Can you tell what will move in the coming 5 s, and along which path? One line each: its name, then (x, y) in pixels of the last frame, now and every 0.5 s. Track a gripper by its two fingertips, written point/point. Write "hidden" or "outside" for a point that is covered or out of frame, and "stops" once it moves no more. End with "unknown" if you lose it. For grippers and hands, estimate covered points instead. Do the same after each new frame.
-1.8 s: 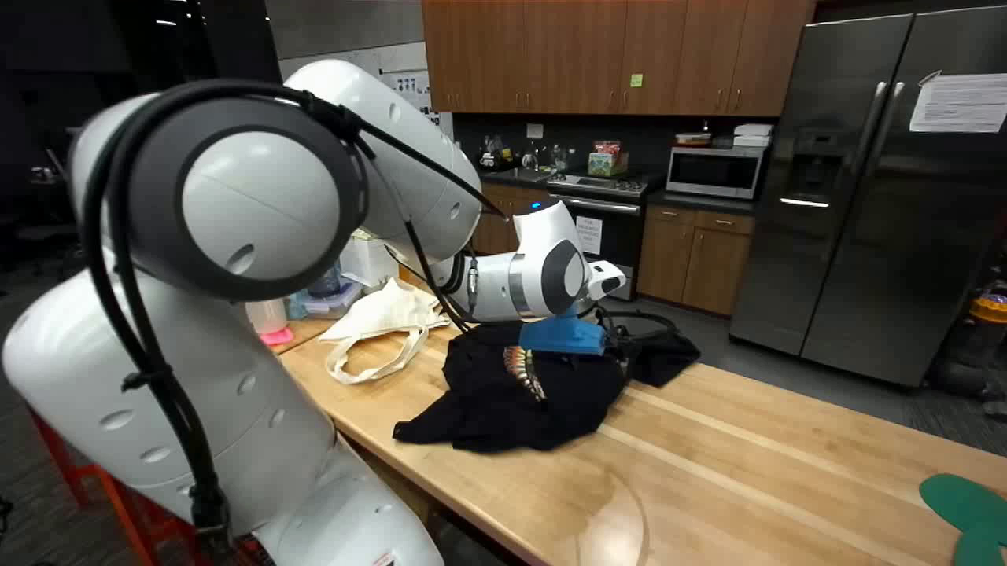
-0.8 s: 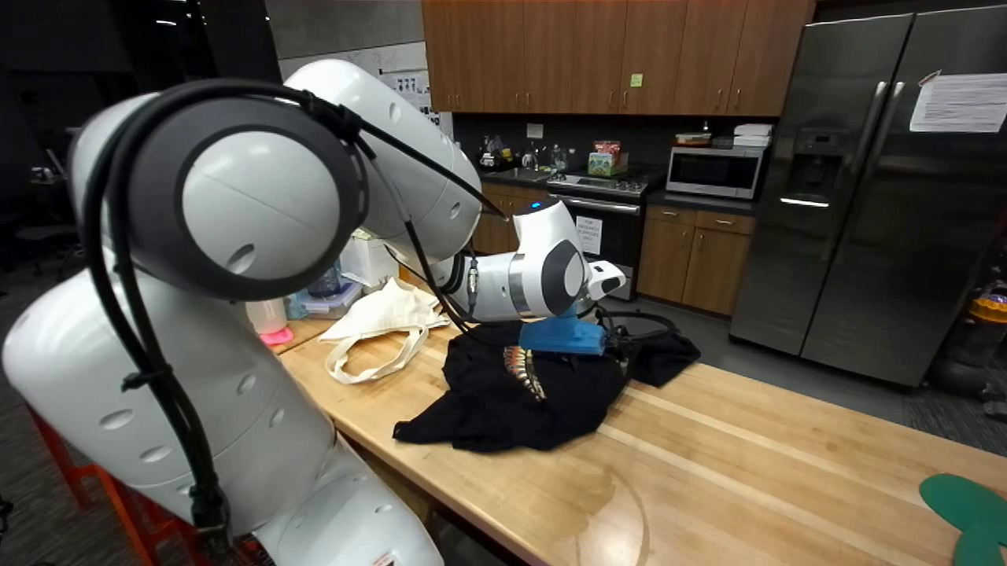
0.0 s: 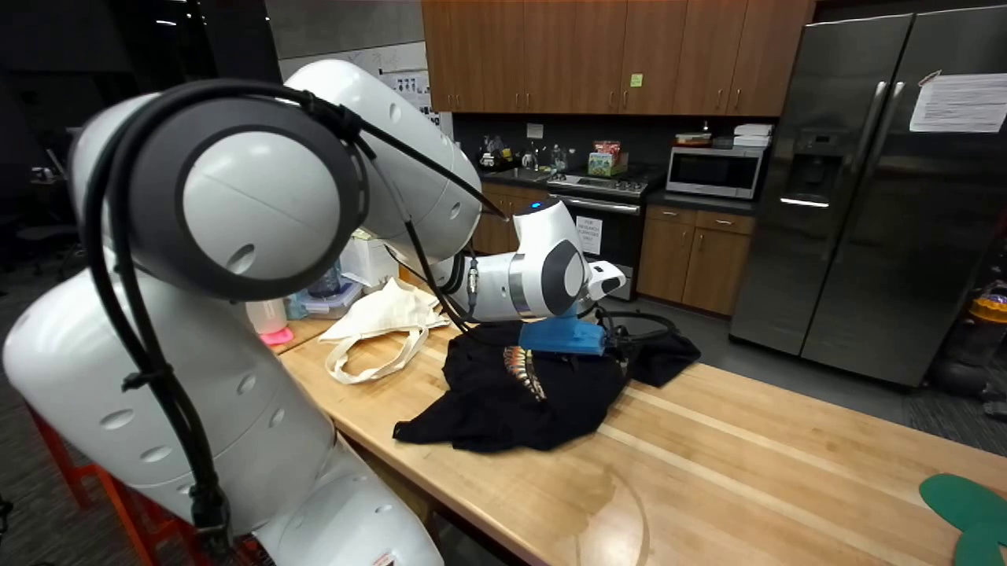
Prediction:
gripper: (622, 374)/(579, 370) (622, 375)/(579, 370) (605, 357)/(563, 356) (581, 322)/(541, 329) (545, 286)/(508, 299) (532, 293)/(497, 305) (519, 313)/(486, 323) (507, 333)/(474, 343) (519, 343)/(486, 352) (529, 350)/(499, 358) (529, 354)/(518, 357)

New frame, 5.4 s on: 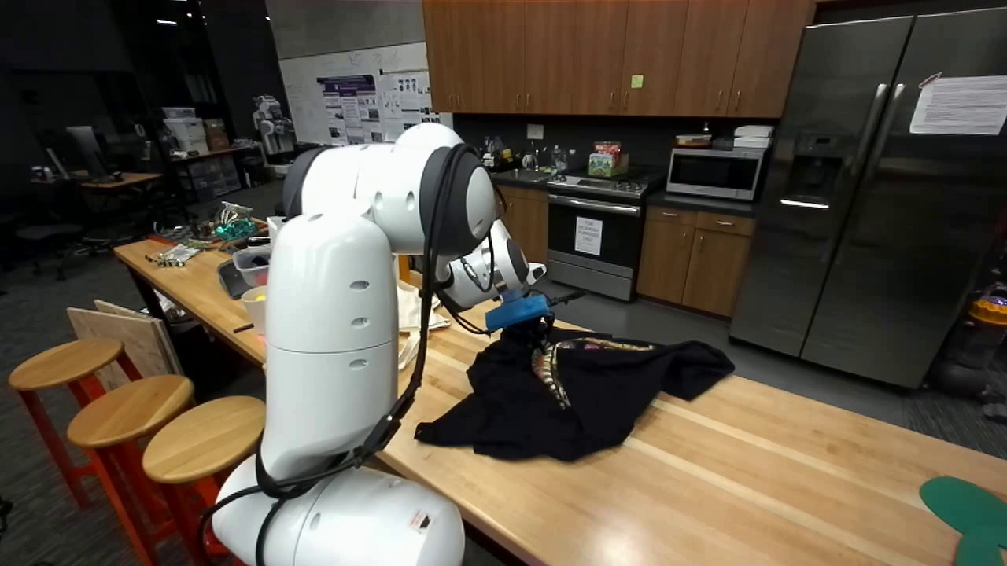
black printed shirt: (566, 390) (587, 396) (607, 409) (632, 430) (664, 454) (702, 473) (740, 493) (777, 512) (816, 527) (853, 535) (871, 538)
gripper: (544, 351)/(540, 352) (570, 338)/(566, 339) (599, 338)/(594, 339) (644, 350)/(639, 351) (704, 375)/(698, 375) (756, 395)/(749, 394) (813, 420)/(805, 418) (878, 447)/(868, 445) (949, 496)/(938, 492) outside/(997, 540) outside

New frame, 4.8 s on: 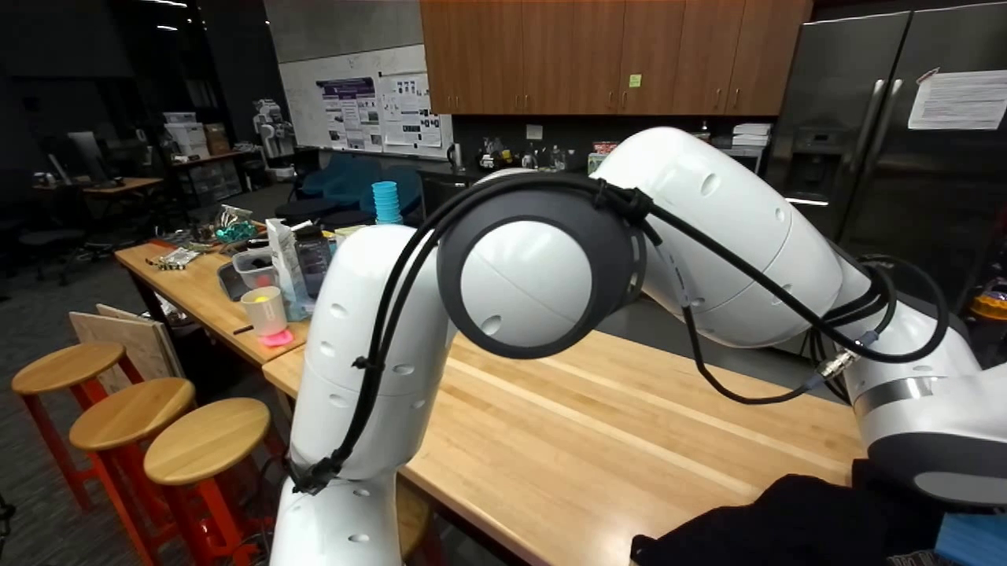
gripper: outside outside (1005, 549)/(993, 544) (1005, 550)/(994, 545) (1005, 550)/(994, 544) outside/(958, 522) outside/(908, 484) (970, 488)/(868, 460) (875, 464)/(790, 448) (804, 482)/(728, 464) (730, 467)/(667, 450)

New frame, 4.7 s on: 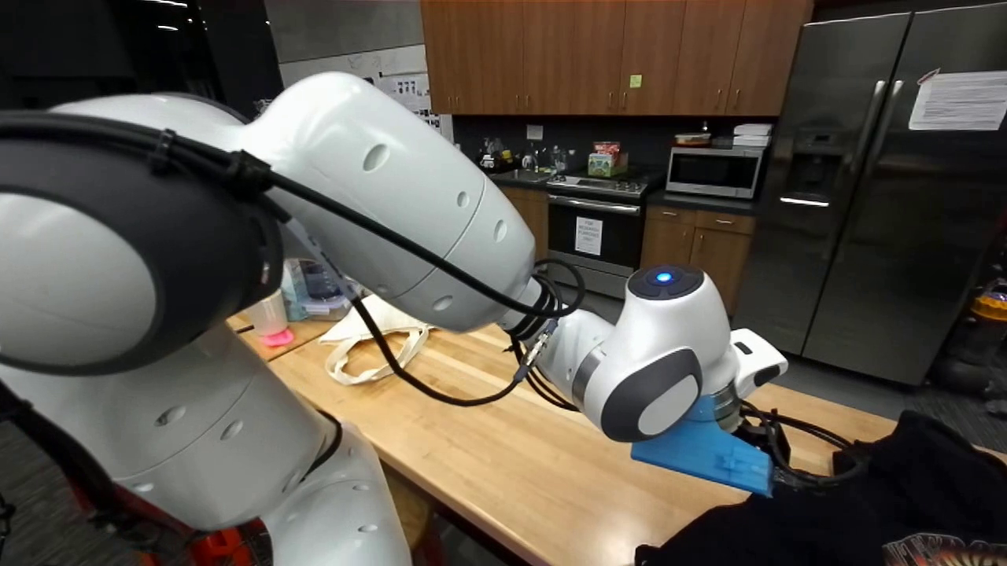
black printed shirt: (869, 531) (869, 531) (869, 531) (869, 531) (869, 531) (869, 531) (872, 531) (882, 531) (902, 532) (928, 534) (938, 533)
gripper: (766, 474)/(697, 457) (718, 467)/(658, 450) (703, 481)/(647, 460) (686, 485)/(661, 474) (684, 487)/(683, 487) (703, 505)/(703, 505) (747, 531)/(746, 530) (796, 545)/(795, 545) outside outside outside

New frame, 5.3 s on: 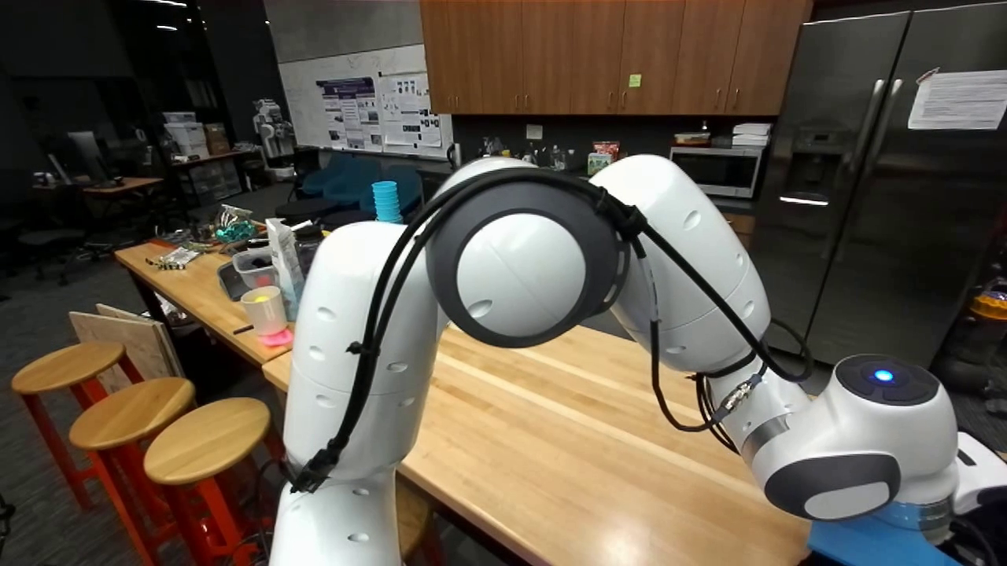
gripper: outside (887, 521)/(886, 521) (853, 480)/(852, 479) (803, 425)/(803, 425) (721, 362)/(720, 362) (665, 327)/(664, 327) (662, 319)/(648, 323) (662, 319)/(645, 323) (608, 278)/(575, 295) (549, 242)/(518, 271) (509, 238)/(487, 271)

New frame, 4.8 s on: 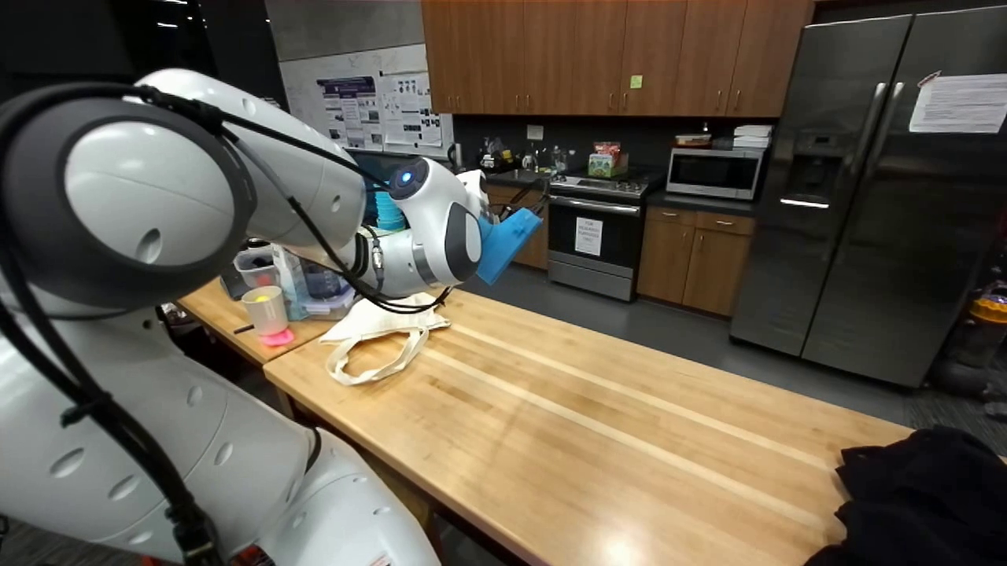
gripper: (524, 236)/(498, 268) (494, 235)/(476, 270) (492, 229)/(476, 266) (484, 254)/(465, 286) (464, 273)/(444, 301) (444, 267)/(428, 294) (436, 267)/(421, 292) (427, 273)/(415, 296) (419, 288)/(408, 309) (424, 294)/(416, 310) (433, 295)/(431, 299)

